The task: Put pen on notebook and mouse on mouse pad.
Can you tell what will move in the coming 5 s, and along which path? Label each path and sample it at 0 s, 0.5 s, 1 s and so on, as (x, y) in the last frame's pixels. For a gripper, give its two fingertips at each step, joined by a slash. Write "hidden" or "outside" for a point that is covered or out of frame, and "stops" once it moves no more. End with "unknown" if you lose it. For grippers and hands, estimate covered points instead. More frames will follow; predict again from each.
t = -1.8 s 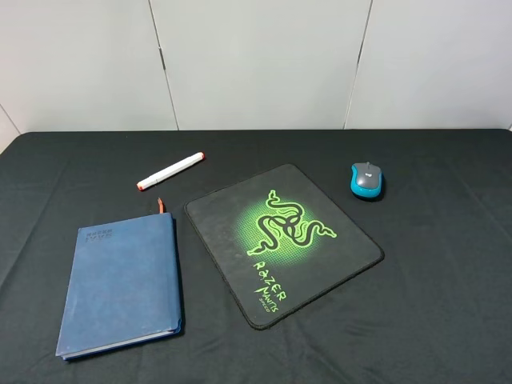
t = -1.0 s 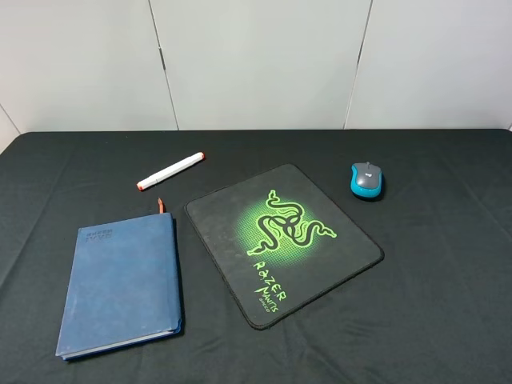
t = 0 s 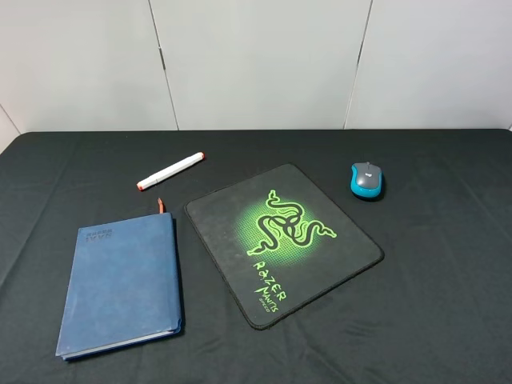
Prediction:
white marker pen with red ends: (170, 171) (170, 171) (170, 171) (170, 171) (170, 171) (170, 171) (170, 171) (173, 173) (173, 167) (163, 143) (145, 154)
left gripper: outside outside (11, 133)/(76, 160) (43, 141)/(100, 166) (99, 150)/(142, 172) (145, 160)/(183, 182) (159, 166)/(189, 186) (166, 172)/(185, 184) (168, 167)/(177, 172) (158, 144)/(168, 149) (140, 154)/(152, 160)

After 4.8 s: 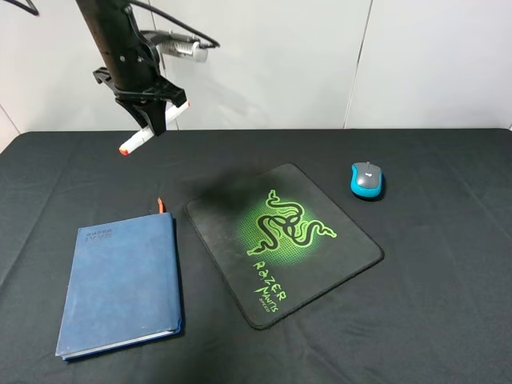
white marker pen with red ends: (154, 128) (130, 192) (113, 246) (119, 266) (126, 276) (129, 278) stops
left gripper: (150, 129)/(161, 134) (125, 193)/(139, 199) (106, 247)/(124, 252) (112, 268)/(129, 273) (101, 272)/(147, 281) (92, 271)/(156, 283) (87, 260)/(153, 274) (47, 223)/(103, 235) (0, 186)/(40, 197) outside outside

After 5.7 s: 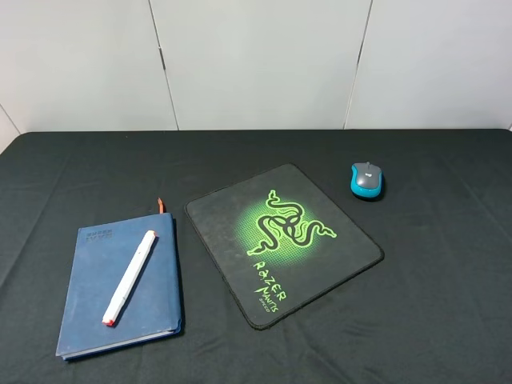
right gripper: outside outside outside outside (489, 118)/(510, 108) (439, 119)/(482, 109) (382, 129)/(438, 121) (354, 154)/(404, 149) (353, 173)/(400, 168) (355, 179)/(395, 174) (356, 185)/(390, 180)

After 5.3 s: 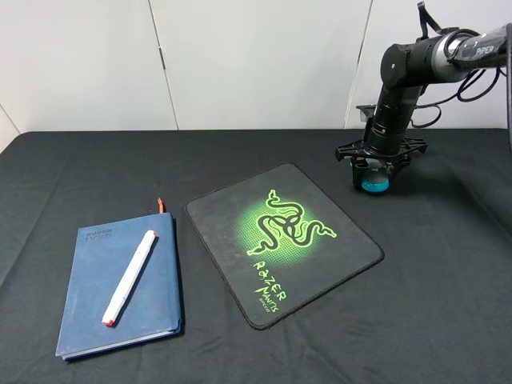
gray and teal computer mouse: (371, 174) (375, 149) (320, 171) (287, 202) (285, 219) stops
right gripper: (357, 189)/(387, 183) (360, 163)/(391, 157) (307, 188)/(336, 174) (274, 221)/(302, 202) (272, 238)/(300, 217) (271, 243)/(306, 217) (272, 239)/(318, 206) (291, 194)/(346, 162) (342, 159)/(412, 135) (438, 221)/(510, 208) outside

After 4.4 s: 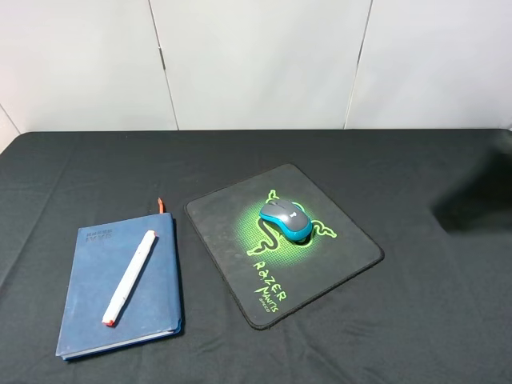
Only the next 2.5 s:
right gripper: (438, 221)/(510, 208) outside (493, 330)/(510, 344) outside outside outside

